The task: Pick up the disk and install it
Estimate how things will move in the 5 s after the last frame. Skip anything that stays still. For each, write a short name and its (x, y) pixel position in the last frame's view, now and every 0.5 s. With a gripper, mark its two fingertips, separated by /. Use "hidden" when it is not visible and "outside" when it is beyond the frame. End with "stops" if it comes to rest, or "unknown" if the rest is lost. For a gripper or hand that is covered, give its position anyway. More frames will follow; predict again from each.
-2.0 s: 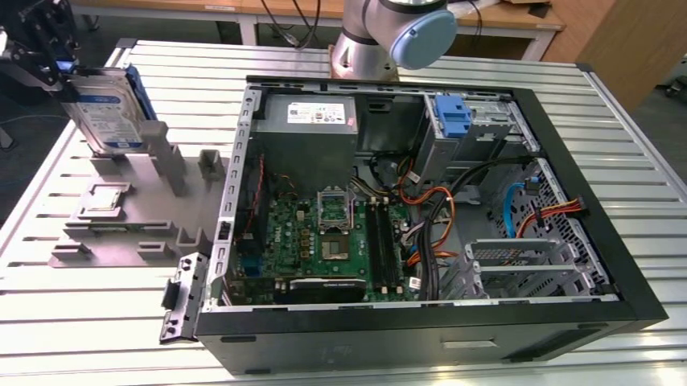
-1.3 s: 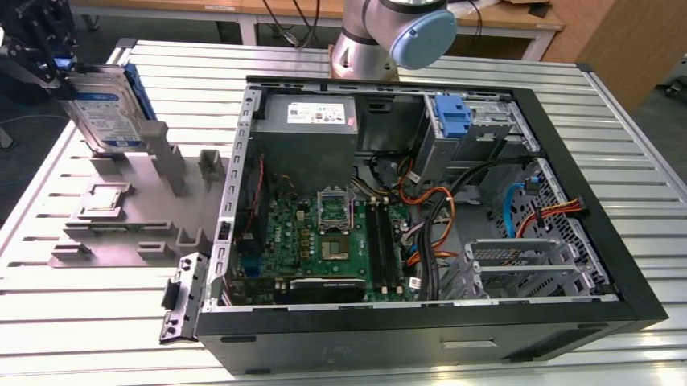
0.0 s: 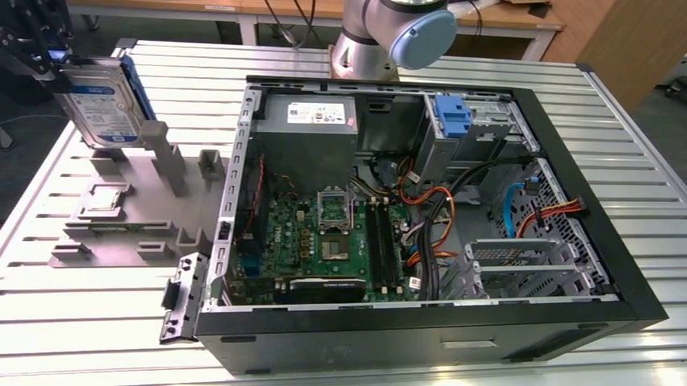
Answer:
hard disk in blue caddy: (106, 104) (105, 102) (103, 100) (102, 98) (100, 96) (99, 95) stops
gripper: (73, 80)/(63, 93) (71, 78)/(62, 90) (70, 76)/(60, 89) (68, 74)/(58, 87) (66, 72)/(56, 84) (64, 70)/(54, 82) stops

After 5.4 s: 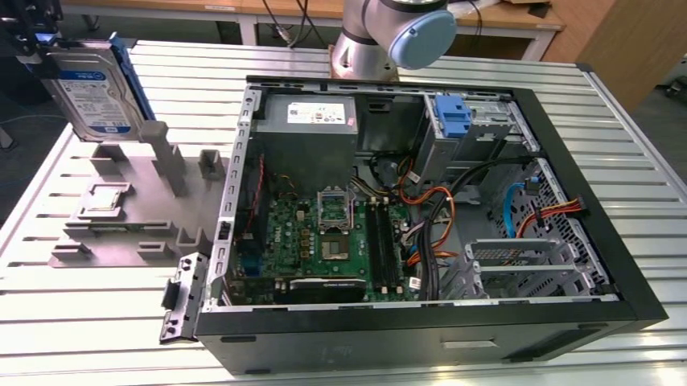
hard disk in blue caddy: (97, 91) (97, 91) (97, 90) (95, 88) (94, 85) (93, 82) (91, 79) (90, 77) (88, 74) (86, 70) (85, 67)
gripper: (62, 66)/(52, 79) (63, 65)/(53, 78) (63, 64)/(52, 77) (61, 62)/(51, 74) (59, 59)/(49, 71) (57, 56)/(47, 68) (55, 53)/(45, 65) (53, 49)/(42, 62) (51, 46)/(40, 58) (49, 42)/(37, 55) (46, 38)/(35, 50)

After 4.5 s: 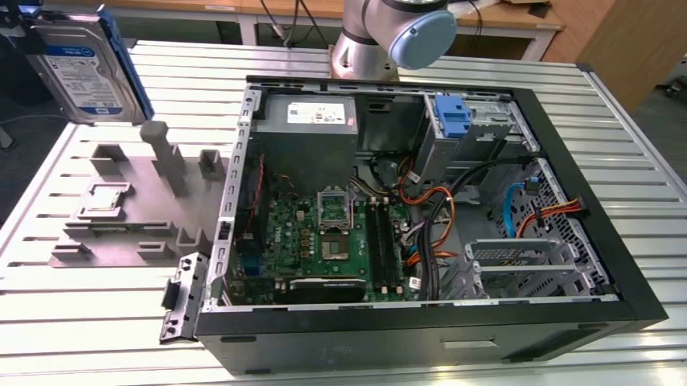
hard disk in blue caddy: (86, 70) (85, 67) (83, 63) (81, 59) (80, 56) (78, 53) (76, 50) (74, 47) (73, 43) (72, 40) (70, 36)
gripper: (49, 42)/(37, 55) (46, 38)/(35, 50) (44, 34)/(32, 46) (41, 30)/(29, 42) (39, 26)/(26, 38) (36, 22)/(24, 34) (34, 18)/(21, 30) (31, 14)/(18, 26) (29, 10)/(15, 22) (26, 6)/(13, 18) (23, 1)/(9, 13)

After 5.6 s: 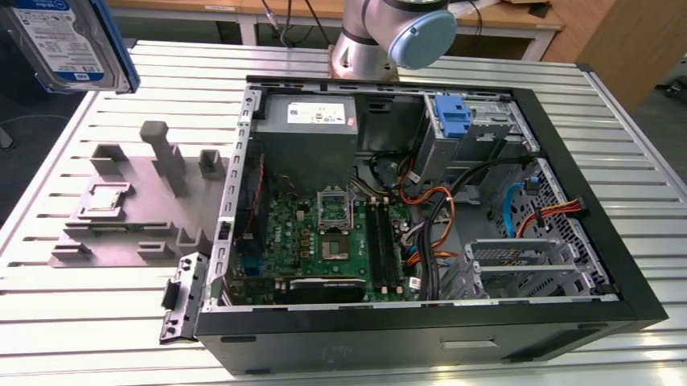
hard disk in blue caddy: (68, 32) (65, 28) (63, 25) (62, 21) (60, 17) (59, 14) (58, 14) (57, 16) (56, 18) (55, 19) (63, 20)
gripper: outside/(5, 7) outside/(2, 2) outside outside outside outside outside outside outside outside outside

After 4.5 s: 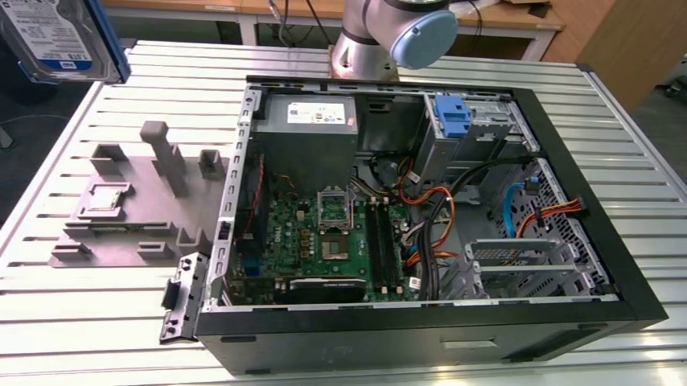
hard disk in blue caddy: (55, 19) (63, 20) (72, 21) (80, 21) (81, 21) (80, 23) (81, 24) (86, 24) (92, 24) (98, 25) (104, 25)

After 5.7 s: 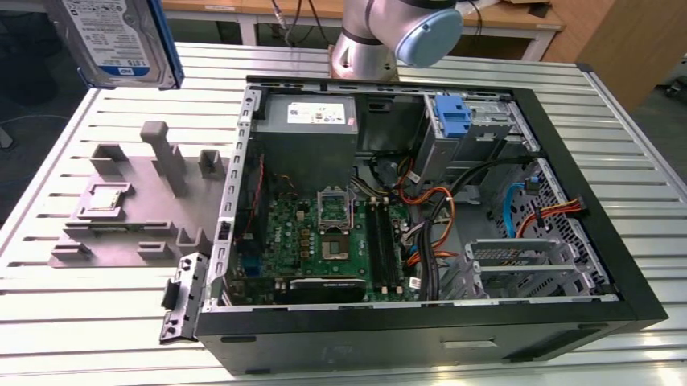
hard disk in blue caddy: (113, 26) (115, 26) (115, 27) (114, 30) (117, 34) (120, 38) (123, 42) (129, 44) (138, 44) (147, 45) (155, 45)
gripper: outside outside outside outside/(54, 1) outside/(49, 6) outside/(47, 12) (73, 0)/(59, 13) (84, 1)/(72, 14) (98, 2)/(86, 15) (111, 2)/(100, 15) (115, 3)/(104, 15)

